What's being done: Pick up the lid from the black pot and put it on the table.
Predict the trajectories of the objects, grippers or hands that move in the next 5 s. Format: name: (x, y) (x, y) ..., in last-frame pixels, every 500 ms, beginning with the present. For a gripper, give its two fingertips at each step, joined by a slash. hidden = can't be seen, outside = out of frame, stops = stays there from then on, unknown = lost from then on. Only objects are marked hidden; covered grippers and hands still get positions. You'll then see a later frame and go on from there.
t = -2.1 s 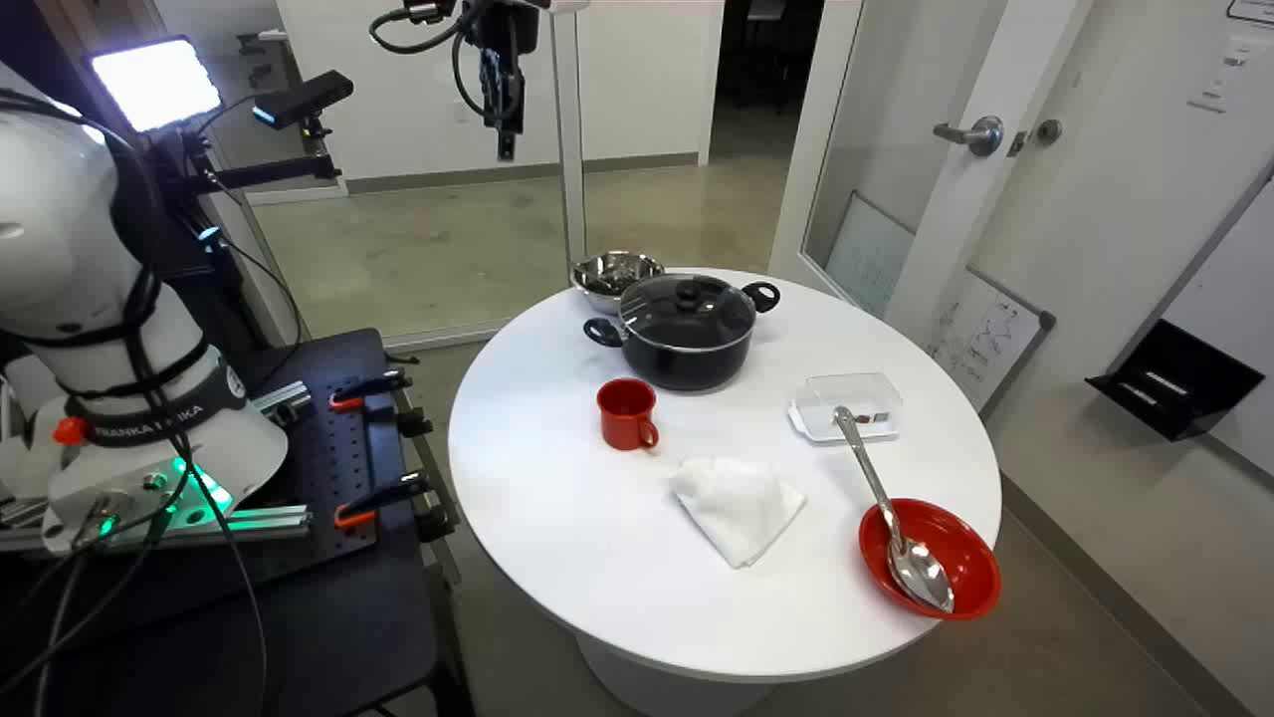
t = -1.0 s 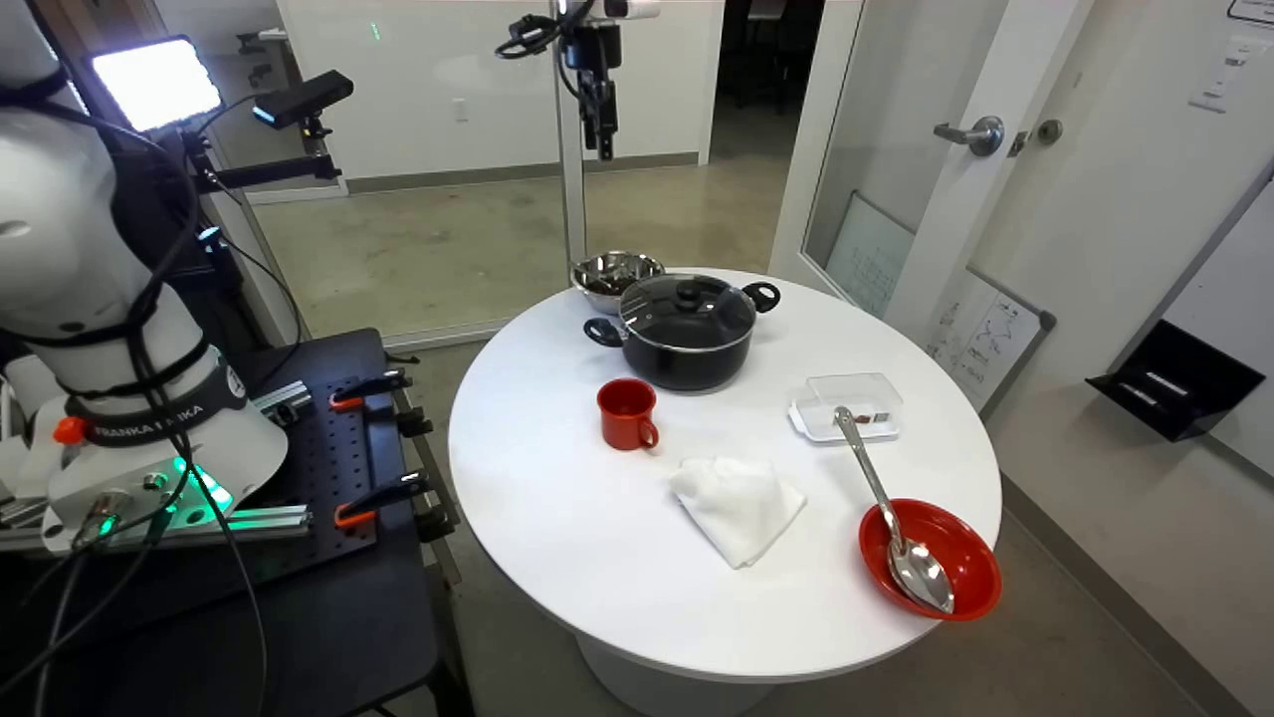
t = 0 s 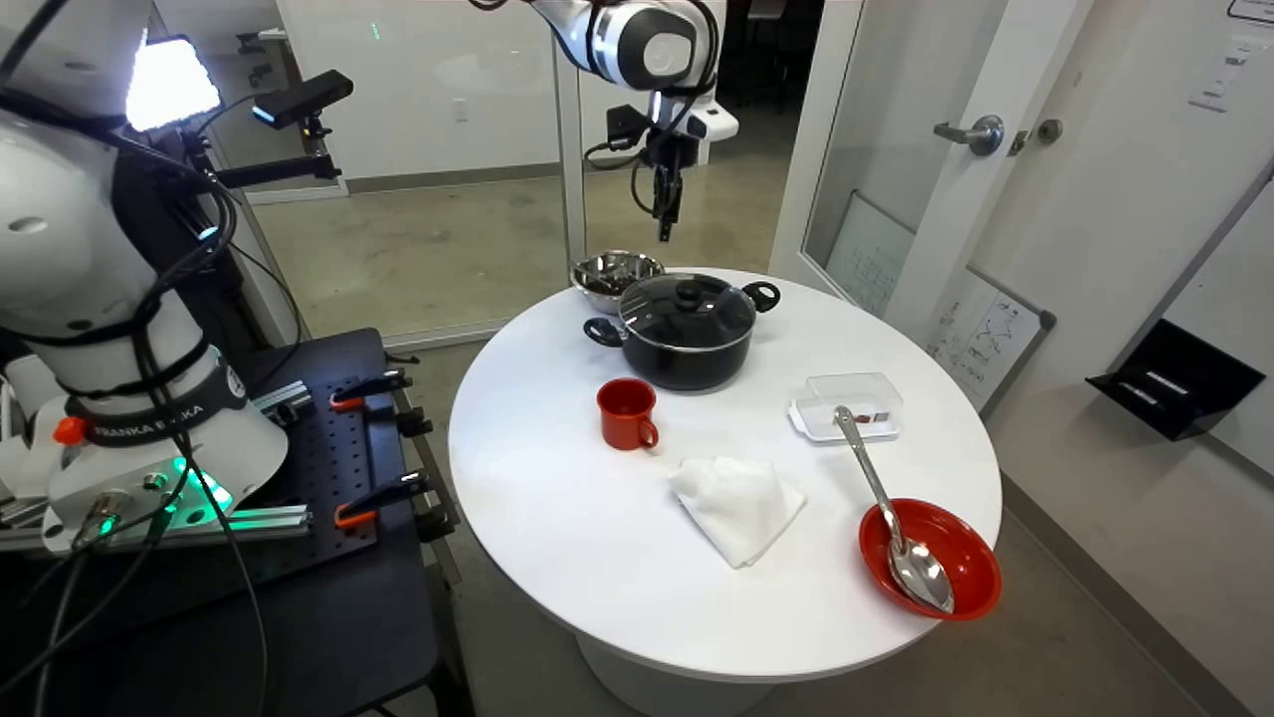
glass lid with black knob: (687, 311) (687, 311) (687, 311) (687, 311) (687, 311) (687, 311) (687, 311) (687, 311) (688, 309) (680, 296) (666, 232)
gripper: (665, 242)/(660, 219) (661, 280)/(657, 259) (688, 288)/(693, 260) (676, 292)/(682, 263) (673, 279)/(673, 255) (686, 290)/(687, 266) (691, 299)/(692, 274) (691, 301)/(692, 288) (691, 301)/(692, 288) (681, 287)/(682, 273) (668, 218)/(669, 206)

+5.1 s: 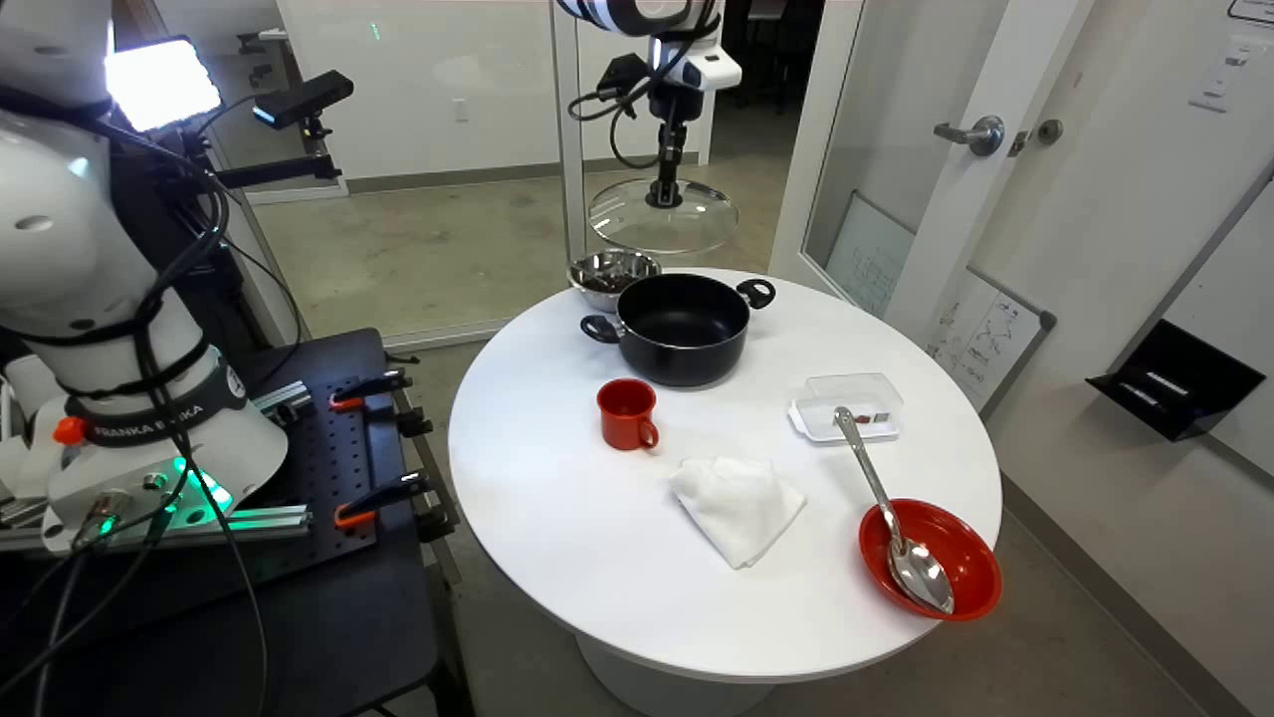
glass lid with black knob: (663, 215) (666, 237) (661, 329) (658, 419) (674, 456) (667, 492) (669, 505) (668, 504) (666, 504) (664, 512) (663, 522)
gripper: (667, 204)/(669, 191) (668, 221)/(679, 205) (653, 316)/(676, 301) (650, 404)/(680, 388) (665, 439)/(692, 421) (650, 482)/(677, 464) (657, 493)/(684, 475) (656, 490)/(682, 472) (654, 493)/(680, 475) (649, 491)/(686, 464) (656, 487)/(702, 450)

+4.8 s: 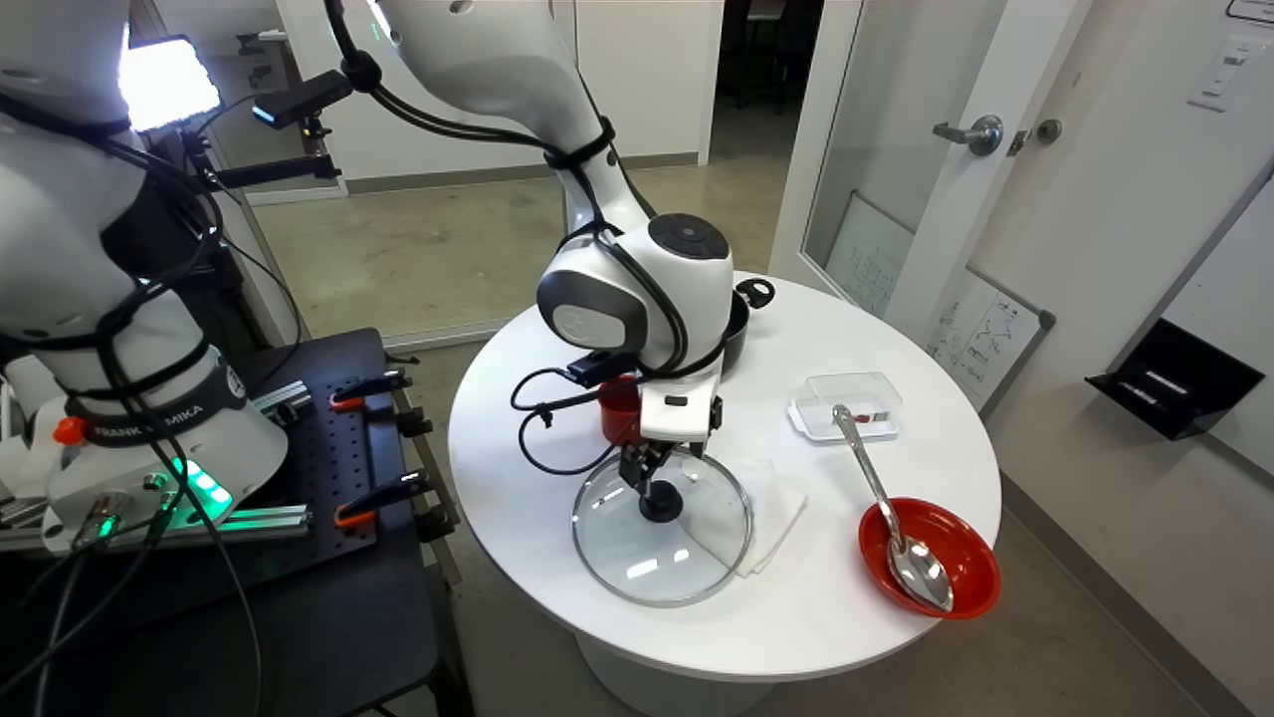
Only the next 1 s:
gripper: (646, 491)/(694, 456) (669, 408)/(709, 369) (597, 271)/(625, 245)

